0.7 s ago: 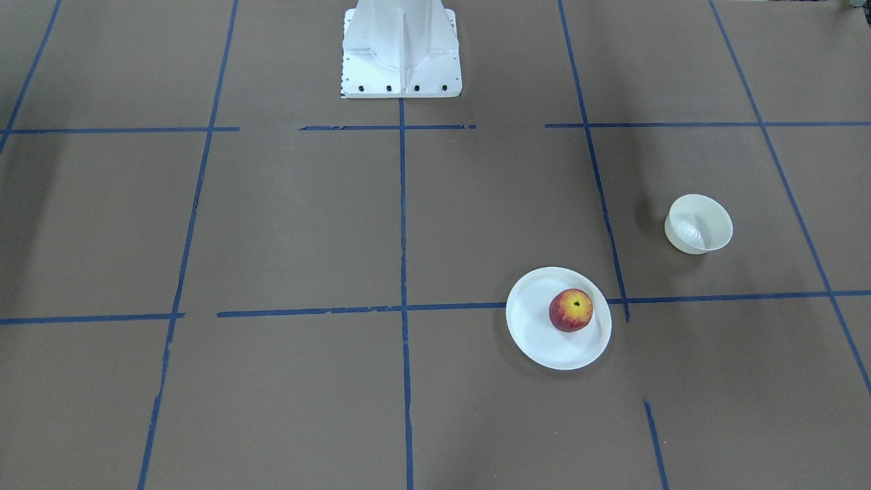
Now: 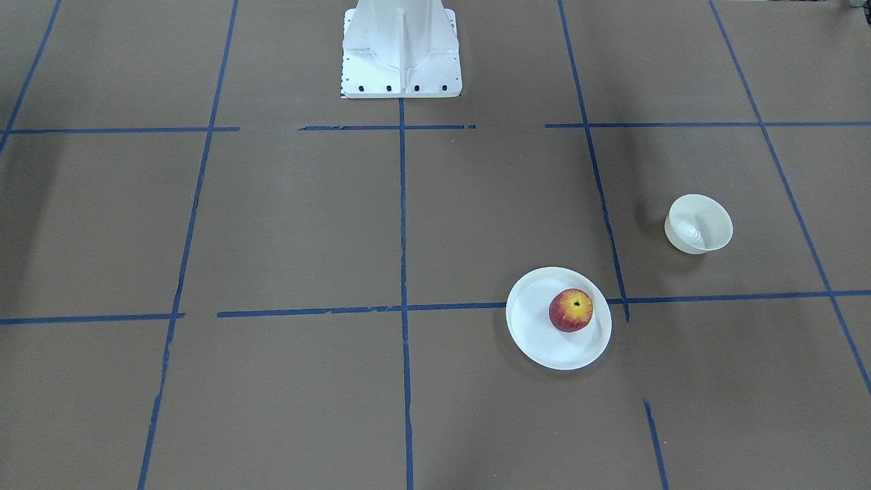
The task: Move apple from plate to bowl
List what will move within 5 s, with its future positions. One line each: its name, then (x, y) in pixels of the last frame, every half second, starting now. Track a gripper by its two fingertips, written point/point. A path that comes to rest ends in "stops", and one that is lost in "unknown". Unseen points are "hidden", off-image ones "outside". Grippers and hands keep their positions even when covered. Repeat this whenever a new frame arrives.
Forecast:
red-yellow apple: (572, 310) (572, 310) (572, 310) (572, 310) (572, 310) (572, 310) (572, 310) (573, 311) (578, 312) (608, 285) (647, 249)
robot's left gripper: outside outside (764, 238)/(709, 231) (643, 262)/(591, 261) (610, 288)/(559, 291) (600, 298)/(551, 301) (596, 303)/(548, 305) (590, 305)/(543, 308) (582, 307)/(547, 309) (619, 291)/(581, 292) (671, 233)/(633, 231)

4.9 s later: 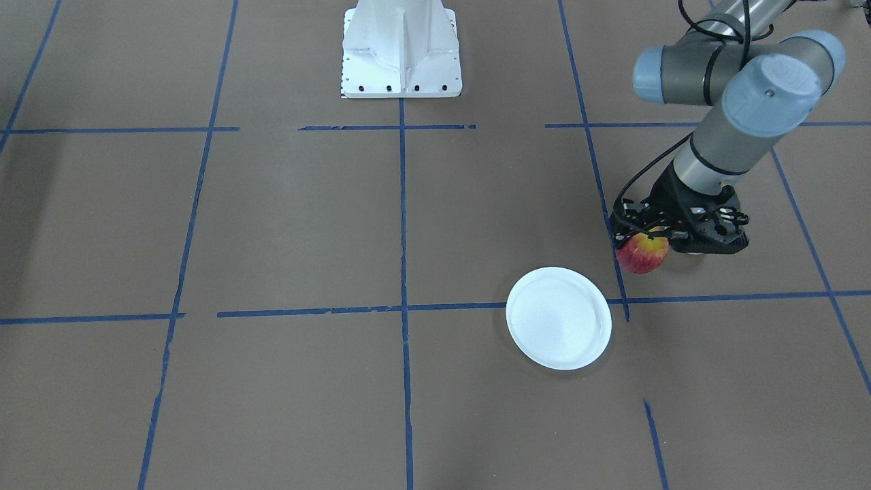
red-yellow apple: (642, 252) (662, 240) (681, 228) (701, 216) (699, 217) stops
robot's left gripper: (658, 246)/(619, 244) (709, 207)/(673, 204) (725, 210)/(690, 208) (714, 214)/(681, 213) (708, 214)/(676, 212) (711, 214)/(676, 212) (717, 211)/(673, 207) (749, 214)/(697, 207) (868, 225)/(801, 211) outside outside

